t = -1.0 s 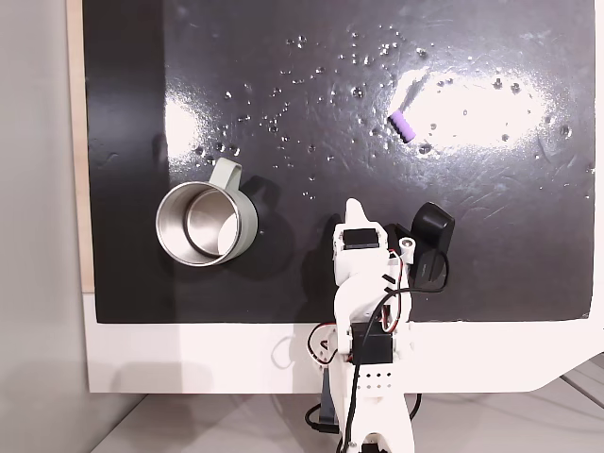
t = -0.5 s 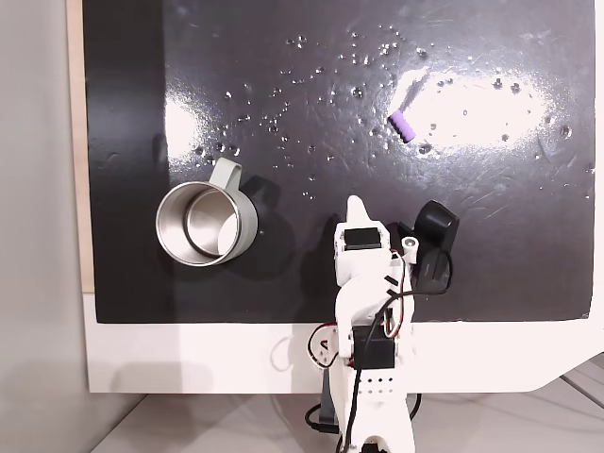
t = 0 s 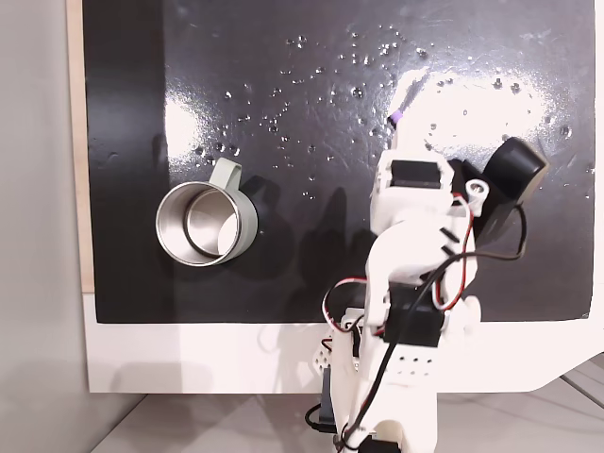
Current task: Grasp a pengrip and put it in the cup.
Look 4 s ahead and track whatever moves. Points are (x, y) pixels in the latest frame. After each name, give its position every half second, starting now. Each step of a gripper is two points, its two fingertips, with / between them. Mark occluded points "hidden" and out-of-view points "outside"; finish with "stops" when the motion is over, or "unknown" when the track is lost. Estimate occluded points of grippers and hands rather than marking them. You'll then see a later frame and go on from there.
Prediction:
gripper: (402, 129)/(402, 129) (466, 88)/(466, 88) (464, 101)/(465, 100) (422, 124)/(433, 99) (400, 146)/(413, 125) (393, 141)/(394, 140) (377, 155)/(377, 154) (292, 204)/(292, 204) (204, 201)/(203, 201)

